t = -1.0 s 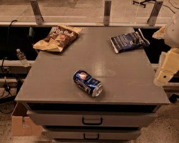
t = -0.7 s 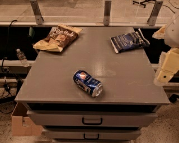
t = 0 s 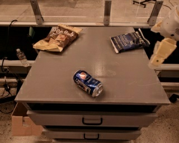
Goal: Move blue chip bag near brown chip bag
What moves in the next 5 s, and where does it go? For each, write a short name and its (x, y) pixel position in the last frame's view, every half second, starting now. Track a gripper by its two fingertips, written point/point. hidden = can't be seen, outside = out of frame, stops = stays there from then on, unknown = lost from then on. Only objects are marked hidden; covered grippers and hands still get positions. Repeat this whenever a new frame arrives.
blue chip bag: (129, 41) (129, 41) (129, 41) (129, 41) (128, 40) (124, 39) (121, 31) (117, 29) (106, 29) (92, 29) (85, 32)
robot gripper: (151, 67)/(152, 30) (140, 55)/(146, 27) (135, 51)/(141, 29) (131, 50)/(136, 33) (130, 46)/(132, 40) (128, 42)/(130, 37) (128, 32)/(129, 28) (123, 30)/(125, 26) (111, 30)/(112, 26) (97, 30)/(98, 27) (90, 33)/(91, 29)

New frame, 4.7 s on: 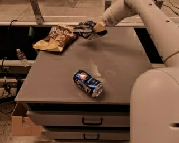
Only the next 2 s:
blue chip bag: (89, 30) (84, 34) (82, 35) (81, 35) (80, 36)
robot gripper: (94, 31)/(95, 27) (88, 34)/(90, 30) (89, 35)/(91, 30) (91, 35)/(95, 28) (94, 35)/(100, 26)

